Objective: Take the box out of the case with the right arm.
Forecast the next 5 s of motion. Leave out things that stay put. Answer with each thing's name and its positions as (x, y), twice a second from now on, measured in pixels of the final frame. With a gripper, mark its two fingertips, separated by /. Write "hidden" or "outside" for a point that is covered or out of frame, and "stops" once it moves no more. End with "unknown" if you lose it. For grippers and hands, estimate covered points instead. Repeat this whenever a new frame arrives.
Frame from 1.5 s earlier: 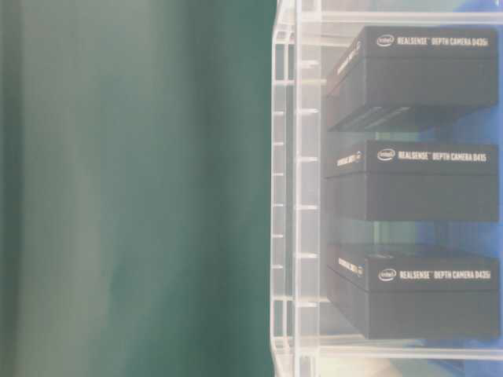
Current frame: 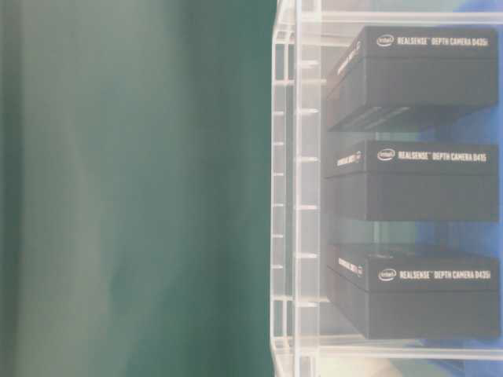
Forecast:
robot's right gripper: outside outside outside outside outside outside outside (169, 110)/(182, 26) (174, 227)/(192, 141) stops

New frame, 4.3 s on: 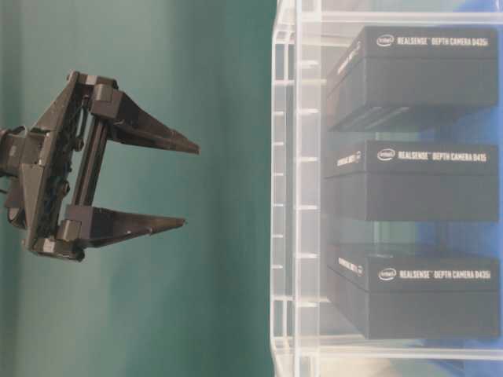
black RealSense D415 box: (413, 181) (413, 181) (413, 181) (413, 181) (413, 181) (413, 181) (413, 182) (413, 184) (413, 186) (399, 185) (331, 174)
robot's right gripper: (172, 231)/(189, 145) (172, 229)/(189, 143) (172, 230)/(190, 143) (172, 230)/(190, 143) (177, 231)/(194, 145) (251, 224)/(259, 136) (328, 238)/(338, 150) (378, 244)/(385, 153) (382, 232)/(388, 162) (385, 225)/(389, 157) (323, 215)/(328, 148)

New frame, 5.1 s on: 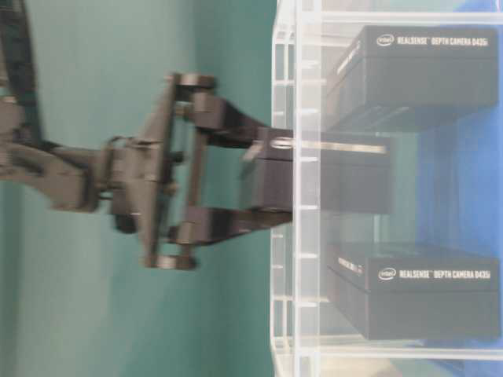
black RealSense D415 box: (316, 171) (179, 168) (162, 163) (160, 163) (160, 163) (160, 163) (142, 162) (119, 161) (96, 159) (51, 95) (146, 76)
robot's right gripper: (292, 216)/(297, 149) (153, 206)/(160, 141) (148, 204)/(154, 138) (147, 205)/(154, 138) (148, 205)/(154, 139) (147, 205)/(154, 138) (148, 206)/(155, 139) (130, 215)/(139, 144) (97, 227)/(112, 136) (24, 177)/(47, 34) (40, 173)/(61, 31)

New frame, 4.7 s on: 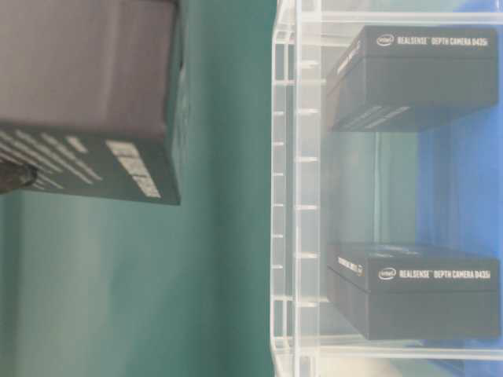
black RealSense D415 box: (35, 71) (227, 80) (453, 98) (501, 108) (501, 117) (501, 122) stops
robot's right gripper: (21, 172)/(44, 28) (152, 193)/(164, 49) (467, 196)/(479, 47) outside outside outside (323, 201)/(350, 28) (140, 220)/(172, 60) (182, 126)/outside outside outside

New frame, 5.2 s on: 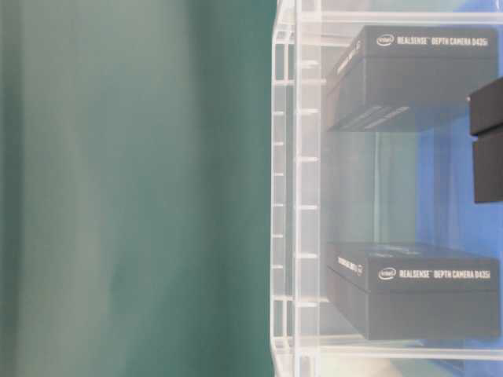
robot's right gripper: outside outside outside outside outside (190, 21)/outside (185, 225)/(206, 140) (214, 307)/(237, 215) (217, 333)/(247, 239) stops

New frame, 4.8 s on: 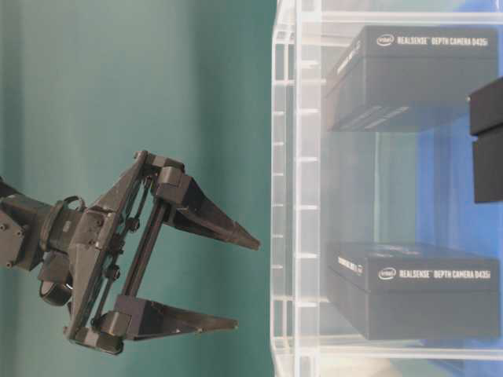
black RealSense D435i box: (414, 290) (414, 290) (414, 290) (414, 290) (414, 290) (414, 291) (414, 290) (413, 288) (408, 282) (337, 272) (206, 279)
robot's right gripper: (220, 331)/(249, 237) (222, 332)/(250, 237) (237, 333)/(262, 238) (253, 335)/(276, 239) (304, 324)/(320, 229) (366, 335)/(379, 242) (378, 334)/(391, 241) (381, 326)/(394, 252) (384, 321)/(395, 250) (307, 310)/(320, 240) (178, 313)/(196, 244)

